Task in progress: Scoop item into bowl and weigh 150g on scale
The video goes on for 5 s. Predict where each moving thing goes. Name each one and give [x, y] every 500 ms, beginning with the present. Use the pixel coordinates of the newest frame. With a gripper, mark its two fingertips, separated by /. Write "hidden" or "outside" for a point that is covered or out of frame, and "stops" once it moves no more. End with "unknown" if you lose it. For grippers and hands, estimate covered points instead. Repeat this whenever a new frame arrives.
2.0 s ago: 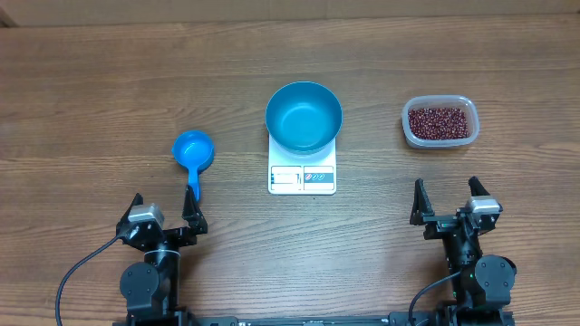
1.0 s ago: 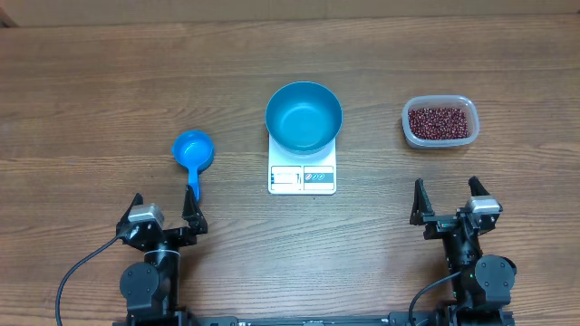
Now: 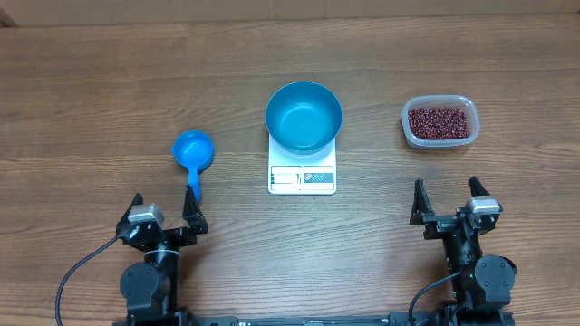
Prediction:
robot's left gripper: [142, 196]/[189, 188] [142, 196]/[189, 188] [142, 196]/[189, 188] [140, 197]/[187, 188] [136, 198]/[183, 187] [140, 191]/[191, 189] [119, 137]/[175, 143] [131, 141]/[173, 141] [134, 149]/[174, 149] [151, 138]/[192, 145] [158, 145]/[197, 151]

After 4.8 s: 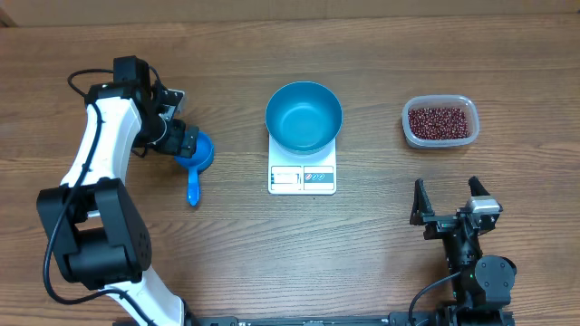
blue measuring scoop: [193, 158] [193, 158] [193, 158] [194, 159] [188, 133] [203, 102] [257, 114] [300, 127] [300, 124] [306, 104] [315, 89]
robot's left gripper: [155, 143]/[195, 150] [162, 150]/[200, 155] [165, 149]/[197, 154] [181, 151]/[181, 151] [174, 135]/[174, 135] [177, 113]/[178, 112] [248, 125]/[248, 125] [273, 133]/[273, 133] [274, 131]/[274, 131] [284, 125]/[284, 124] [303, 108]/[303, 108]
robot's right gripper: [421, 181]/[471, 178] [421, 181]/[471, 178] [421, 181]/[471, 178] [421, 181]/[471, 178] [421, 181]/[471, 178] [421, 181]/[471, 178] [421, 181]/[471, 178] [434, 177]/[489, 174] [409, 120]/[454, 107] [372, 69]/[387, 75] [353, 47]/[374, 68]

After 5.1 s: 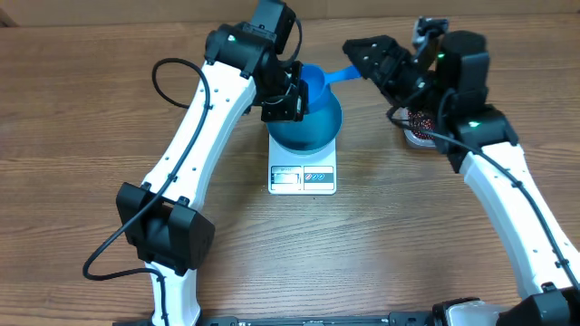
blue measuring scoop: [316, 86] [324, 86] [332, 85] [336, 84] [337, 84] [334, 86] [340, 89] [390, 89] [457, 113] [477, 128] [478, 136]
robot's left gripper: [307, 110]/[307, 110] [317, 109]/[317, 109] [323, 108]/[323, 108] [328, 106]/[328, 106] [328, 108]/[328, 108] [324, 110]/[325, 109] [316, 131]/[325, 84] [257, 89]/[293, 56] [252, 81]/[293, 74] [258, 112]/[288, 125] [232, 98]/[271, 114]
robot's right gripper: [347, 48]/[370, 68] [353, 55]/[367, 67] [355, 59]/[365, 67] [358, 64]/[363, 68] [359, 66]/[361, 68] [361, 67]/[361, 67] [363, 68]/[363, 68] [417, 68]/[417, 68] [491, 96]/[491, 96] [506, 110]/[506, 110] [505, 115]/[505, 115]

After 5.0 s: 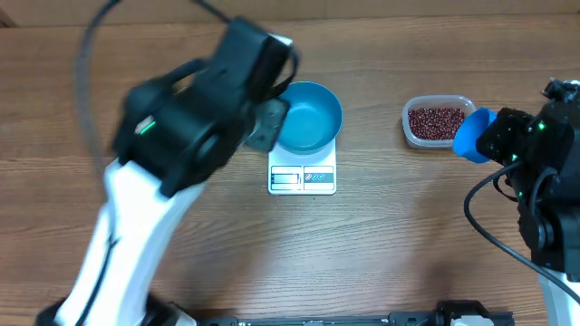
blue measuring scoop: [478, 136] [473, 133] [472, 135] [472, 137] [469, 138] stops
robot's left gripper: [232, 98]/[271, 114] [256, 152]/[289, 162] [313, 163]/[314, 163] [326, 171]/[326, 171] [317, 171]/[317, 171] [310, 170]/[310, 170] [309, 173]/[309, 173] stops
robot's right gripper: [505, 115]/[505, 115] [498, 111]/[498, 111] [498, 112]/[498, 112] [497, 114]/[497, 114] [493, 116]/[493, 116] stops

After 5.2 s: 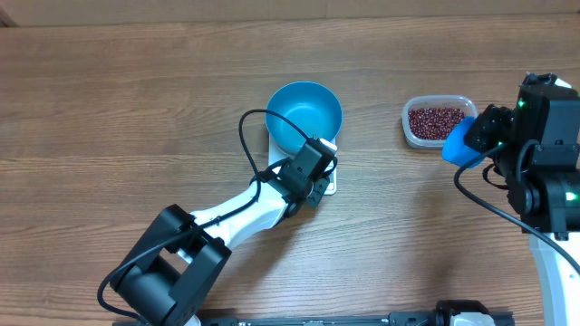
robot's left gripper: [309, 175]/[309, 175] [307, 174]/[307, 174] [308, 174]/[308, 174] [309, 173]/[309, 173] [308, 174]/[308, 174] [286, 167]/[322, 188] [295, 167]/[312, 177] [306, 172]/[306, 172] [306, 177]/[306, 177] stops

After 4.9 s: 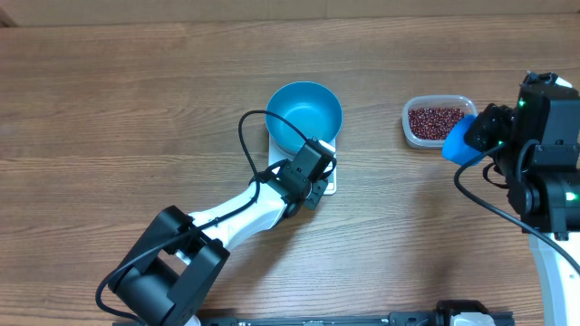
robot's left gripper: [307, 177]/[307, 177] [308, 176]/[308, 176] [309, 174]/[309, 174] [308, 175]/[309, 175] [308, 175]/[308, 175] [281, 164]/[319, 187] [266, 162]/[309, 186] [247, 166]/[292, 189] [239, 189]/[282, 213] [250, 182]/[291, 207] [259, 185]/[297, 212]

